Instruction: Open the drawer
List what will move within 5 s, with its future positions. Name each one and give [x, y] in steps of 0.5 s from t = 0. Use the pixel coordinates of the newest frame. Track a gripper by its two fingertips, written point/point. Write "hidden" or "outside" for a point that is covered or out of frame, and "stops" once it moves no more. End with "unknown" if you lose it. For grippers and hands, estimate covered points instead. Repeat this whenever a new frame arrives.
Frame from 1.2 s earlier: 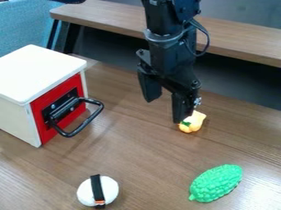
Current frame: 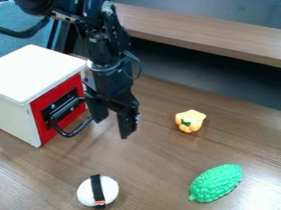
wooden drawer with red front: [36, 100] [36, 100] [36, 100] [36, 100] [36, 100] [38, 100] [42, 101] [67, 110] [79, 115] [83, 117] [83, 117]
black robot gripper: [101, 120]/[126, 137] [91, 117]/[116, 134] [81, 113]/[105, 130] [77, 117]/[100, 133] [77, 125]/[99, 140] [83, 131]/[106, 145] [95, 134]/[118, 149] [124, 144]/[147, 160] [139, 150]/[161, 169] [138, 147]/[160, 167] [133, 121]/[157, 141]

